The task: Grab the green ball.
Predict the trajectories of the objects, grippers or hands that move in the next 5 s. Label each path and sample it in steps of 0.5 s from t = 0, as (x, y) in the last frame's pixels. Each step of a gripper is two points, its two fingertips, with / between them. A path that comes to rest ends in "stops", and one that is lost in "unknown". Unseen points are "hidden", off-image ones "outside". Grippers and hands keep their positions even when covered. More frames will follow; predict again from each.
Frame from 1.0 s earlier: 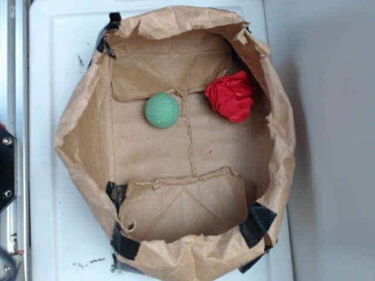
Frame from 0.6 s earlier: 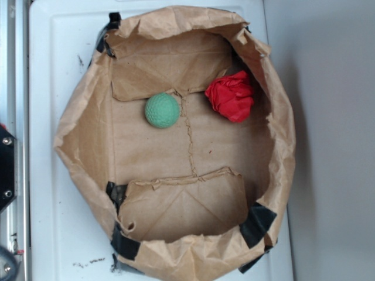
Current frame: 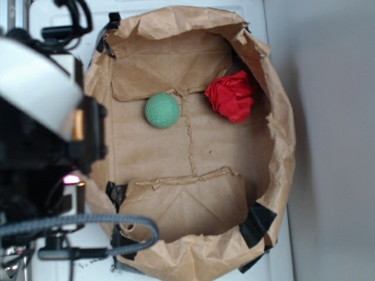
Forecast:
robot's right gripper: (67, 98)/(67, 186) (136, 94)/(130, 163) (152, 75)/(143, 138) (166, 73)/(157, 134) (172, 86)/(162, 139) (182, 90)/(177, 129) (180, 106)/(177, 124) (174, 108)/(170, 125) (171, 87)/(163, 131) (171, 101)/(161, 152) (176, 110)/(168, 154)

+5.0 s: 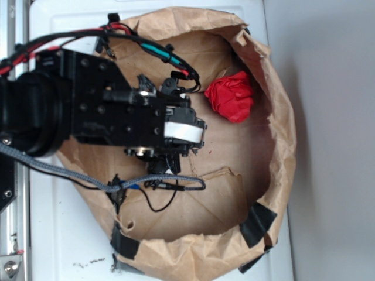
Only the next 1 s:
robot's right gripper: (176, 110)/(168, 154) (152, 121)/(147, 149) (167, 120)/(163, 146)

